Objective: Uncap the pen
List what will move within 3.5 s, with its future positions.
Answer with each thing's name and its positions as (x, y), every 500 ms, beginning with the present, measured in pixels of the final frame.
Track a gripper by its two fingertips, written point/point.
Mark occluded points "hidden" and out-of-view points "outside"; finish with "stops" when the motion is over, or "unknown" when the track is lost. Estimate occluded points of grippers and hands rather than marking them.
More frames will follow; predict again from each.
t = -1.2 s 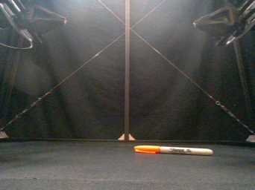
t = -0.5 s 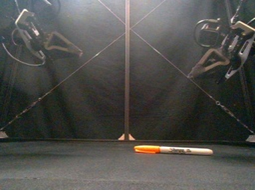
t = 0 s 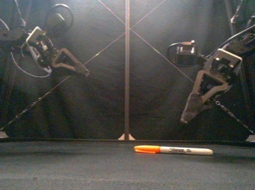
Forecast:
white Sharpie pen body: (177, 151) (177, 151) (175, 150) (162, 135) (150, 120) (146, 112) (153, 114) (161, 116)
orange pen cap: (147, 150) (147, 150) (147, 150) (137, 133) (127, 116) (116, 107) (104, 107) (92, 108)
robot's left gripper: (81, 73)/(80, 71) (82, 79)/(81, 77) (84, 82)/(83, 79) (96, 90)/(93, 82) (105, 99)/(103, 93) (114, 105)/(113, 99) (112, 109)/(112, 106) (88, 105)/(86, 103)
robot's right gripper: (186, 109)/(179, 118) (187, 128)/(177, 132) (183, 138)/(179, 138) (161, 112)/(159, 113) (149, 103)/(148, 104) (149, 105)/(148, 106) (148, 104)/(147, 105) (166, 109)/(165, 110)

